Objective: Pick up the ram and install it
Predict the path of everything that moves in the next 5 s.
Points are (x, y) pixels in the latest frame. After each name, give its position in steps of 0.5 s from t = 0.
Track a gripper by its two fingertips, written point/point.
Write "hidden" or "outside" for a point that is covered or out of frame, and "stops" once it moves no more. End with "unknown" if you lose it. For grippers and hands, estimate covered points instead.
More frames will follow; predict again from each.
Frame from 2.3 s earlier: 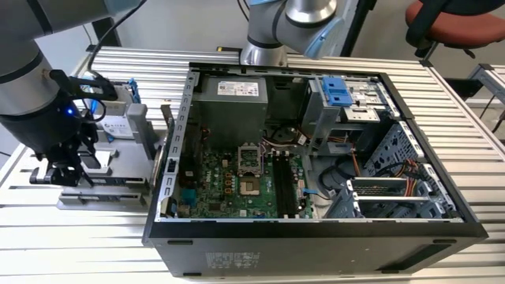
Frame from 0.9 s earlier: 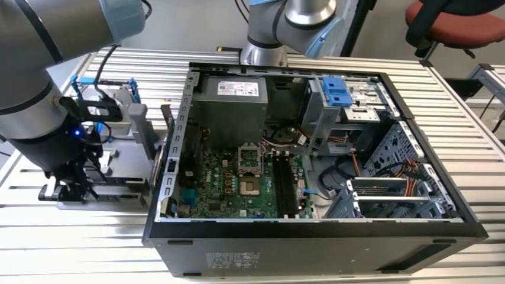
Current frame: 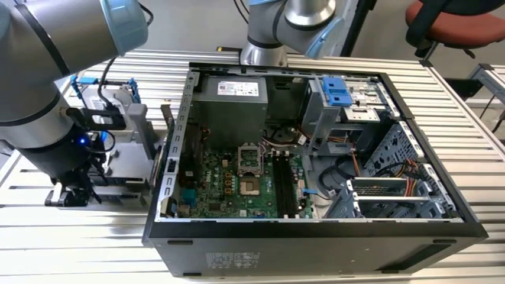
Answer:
RAM stick: (103, 196) (103, 196) (103, 196) (101, 194) (96, 189) (89, 182) (83, 175) (78, 168) (72, 159) (69, 151) (71, 147)
gripper: (104, 170)/(86, 214) (106, 173)/(88, 217) (102, 199)/(102, 199) (100, 197)/(100, 197) (95, 191)/(95, 191) (91, 184)/(91, 184) (85, 177)/(85, 177) (80, 169)/(80, 169) (74, 160)/(74, 160) (67, 150)/(67, 150) (65, 146)/(65, 146)

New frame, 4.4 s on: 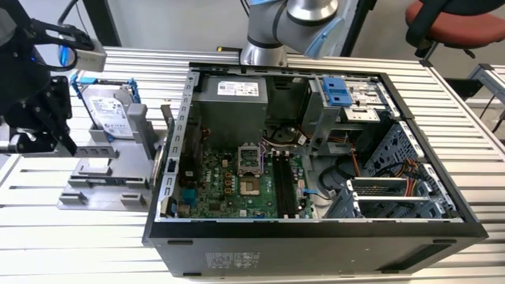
RAM stick: (69, 151) (71, 148) (75, 143) (79, 132) (87, 125) (105, 125) (123, 125) (140, 125) (157, 126) (175, 126) (191, 126)
gripper: (68, 152)/(68, 152) (64, 146)/(64, 146) (76, 143)/(76, 143) (81, 132)/(81, 132) (90, 125)/(90, 125) (108, 125)/(108, 125) (126, 125)/(126, 125) (143, 125)/(143, 125) (161, 125)/(161, 125) (178, 126)/(178, 126) (195, 126)/(195, 126)

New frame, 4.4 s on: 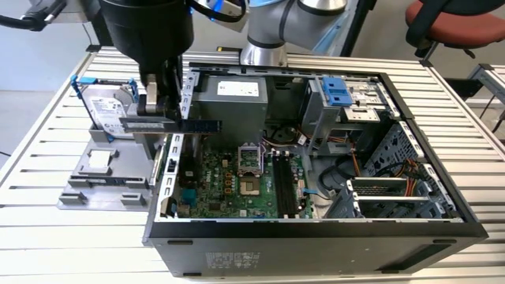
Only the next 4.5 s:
RAM stick: (171, 126) (188, 126) (204, 126) (220, 126) (237, 126) (250, 126) (264, 127) (278, 127) (290, 127) (298, 127)
gripper: (174, 126)/(174, 126) (191, 126)/(191, 126) (208, 126)/(208, 126) (225, 126)/(225, 126) (241, 127)/(241, 127) (257, 127)/(257, 127) (273, 127)/(273, 127) (288, 128)/(288, 128) (289, 128)/(289, 128) (294, 128)/(294, 128)

